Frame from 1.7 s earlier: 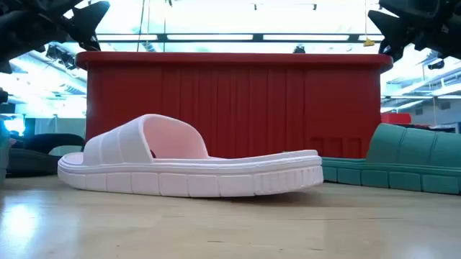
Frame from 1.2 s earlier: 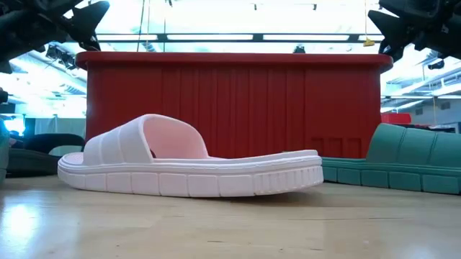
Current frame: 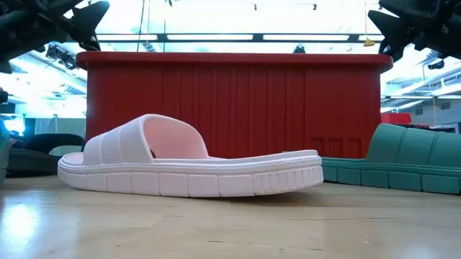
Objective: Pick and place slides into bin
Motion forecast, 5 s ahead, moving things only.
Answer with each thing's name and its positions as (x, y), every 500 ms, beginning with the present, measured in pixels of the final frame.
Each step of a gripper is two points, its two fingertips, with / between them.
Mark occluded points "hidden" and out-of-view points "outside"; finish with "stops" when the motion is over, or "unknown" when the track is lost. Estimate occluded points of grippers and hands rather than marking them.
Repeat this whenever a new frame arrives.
robot's left gripper: (107, 3)/outside outside outside outside outside outside outside outside stops
robot's right gripper: outside/(370, 8) outside/(370, 8) outside/(370, 8) outside outside outside outside outside outside outside outside

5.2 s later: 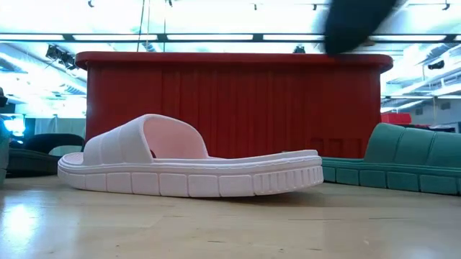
black slide sandal: (358, 20) (272, 4) hidden hidden hidden hidden hidden hidden hidden hidden hidden
robot's left gripper: outside outside outside outside outside outside outside outside outside outside (2, 151)/outside
robot's right gripper: outside outside (292, 76)/(292, 76) (306, 126)/(306, 125) (320, 144)/(320, 143) (325, 149)/(324, 148) (319, 128)/(319, 126) (307, 39)/(309, 43) outside/(316, 7) (303, 14)/(305, 20) (300, 23)/(302, 29)

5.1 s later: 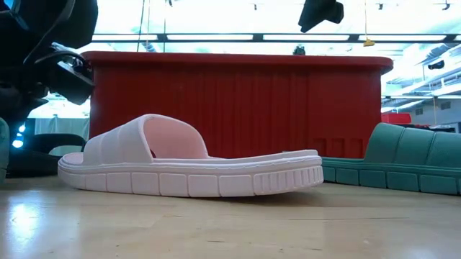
pink slide sandal: (187, 163) (187, 163) (187, 163) (187, 163) (194, 163) (194, 163) (194, 163) (199, 163) (212, 163) (220, 164) (225, 165)
black slide sandal: (43, 157) (43, 157) (43, 152) (39, 115) (111, 92) (97, 98) (83, 103) (78, 100) (78, 84) (143, 52) (251, 9)
robot's left gripper: (2, 152)/outside (15, 156)/(10, 161) outside (43, 54)/(43, 54) outside outside (96, 32)/outside (43, 87)/(61, 78) (42, 108)/(51, 110) outside outside
robot's right gripper: (300, 22)/(302, 29) (300, 22)/(302, 29) (300, 22)/(302, 29) (301, 23)/(303, 29) (303, 21)/(305, 27) (314, 10)/(313, 17) (316, 11)/(313, 18) (316, 11)/(313, 17) (315, 10)/(312, 17) (314, 14)/(312, 20) outside

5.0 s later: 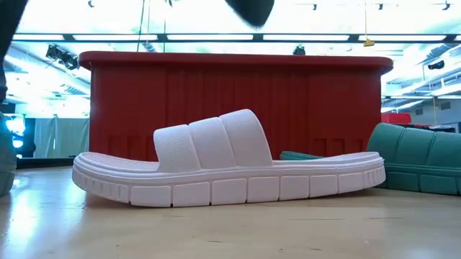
green slide sandal: (393, 161) (393, 161) (393, 161) (393, 161) (393, 161) (393, 161) (393, 161) (393, 161) (393, 161) (382, 160) (371, 157)
robot's left gripper: outside (238, 104)/(239, 105) (249, 139)/(250, 140) (252, 130)/(260, 133) (263, 121)/(274, 122) (266, 99)/(277, 99) (273, 1)/outside outside outside stops
robot's right gripper: outside outside outside outside outside outside outside/(441, 10) outside outside/(438, 101) (440, 154)/(400, 135) (376, 144)/(362, 131)

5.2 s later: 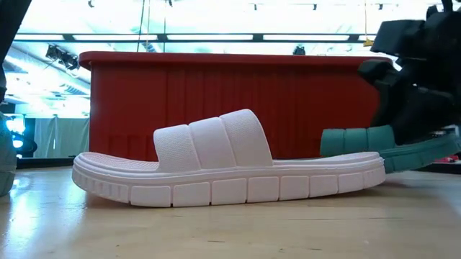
pink slide sandal: (225, 165) (250, 167) (256, 167) stops
green slide sandal: (367, 155) hidden hidden (319, 7) (318, 8) (316, 9) (269, 26) (213, 45) hidden hidden hidden
robot's left gripper: outside outside outside outside outside outside (249, 23)/(252, 23) (205, 73)/(206, 76) (163, 114)/(165, 117) (161, 131)/(174, 140) (176, 135)/(189, 140)
robot's right gripper: (376, 145)/(368, 140) outside outside outside outside outside outside stops

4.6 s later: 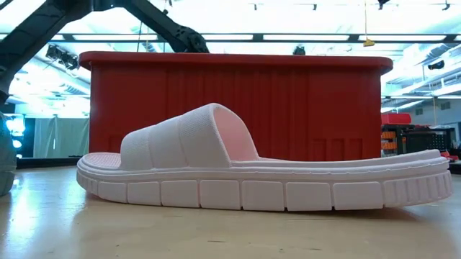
robot's left gripper: (164, 132)/(177, 140) (177, 137)/(191, 141) (177, 137)/(190, 142) (172, 138)/(184, 143) (177, 123)/(189, 127) (228, 42)/(238, 32) outside outside outside outside outside
robot's right gripper: outside outside outside outside outside outside outside/(356, 6) (365, 3)/(352, 14) stops

